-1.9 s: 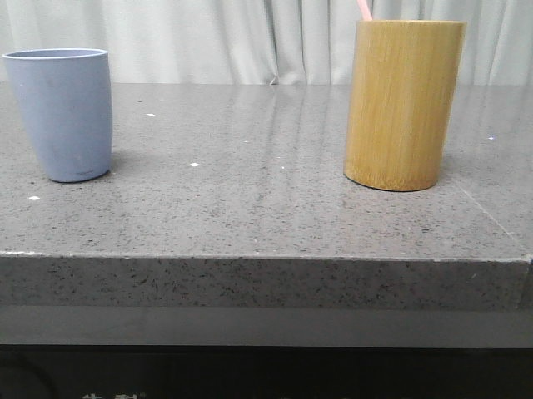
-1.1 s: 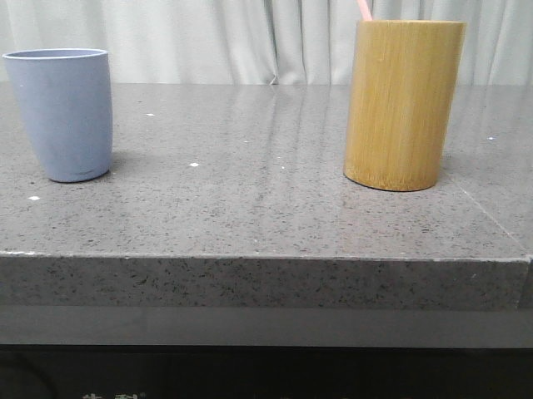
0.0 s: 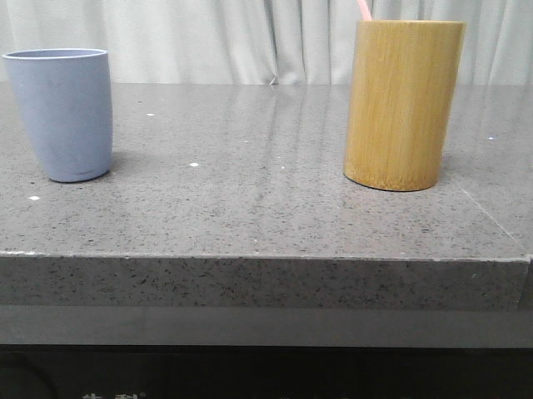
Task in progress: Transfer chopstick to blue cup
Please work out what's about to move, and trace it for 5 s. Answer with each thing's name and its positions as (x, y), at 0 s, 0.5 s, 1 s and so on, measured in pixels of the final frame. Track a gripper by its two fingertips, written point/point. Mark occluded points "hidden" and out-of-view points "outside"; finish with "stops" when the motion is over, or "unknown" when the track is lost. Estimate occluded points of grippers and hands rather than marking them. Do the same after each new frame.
blue cup: (64, 115) (64, 115) (64, 115) (64, 115) (64, 115) (64, 115) (64, 115) (67, 110) (92, 87) (215, 65) (237, 109)
black gripper: outside outside outside outside outside outside (74, 65)/(143, 77) (96, 104)/(130, 109) (114, 81)/(139, 81) (238, 57)/(262, 56) (259, 106)/(282, 106)

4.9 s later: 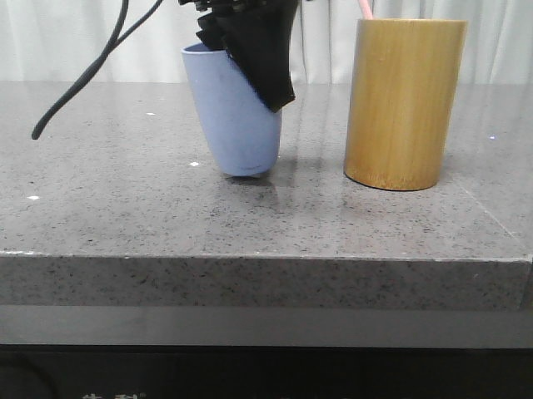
blue cup: (236, 108) (240, 111) (245, 114) stops
pink chopstick: (379, 50) (379, 50) (379, 50) (379, 50) (379, 50) (379, 50) (379, 50) (379, 50) (377, 33) (376, 17) (257, 8)

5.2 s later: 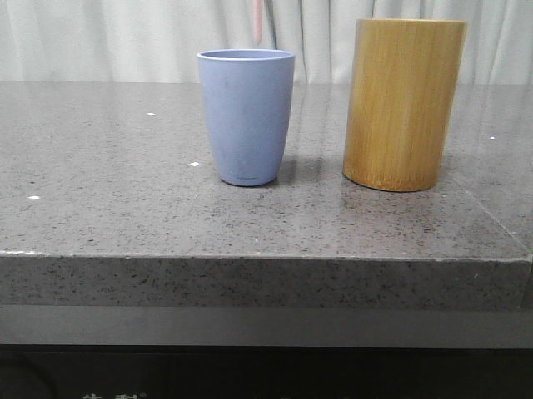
pink chopstick: (257, 8) (245, 32) (217, 50) stops

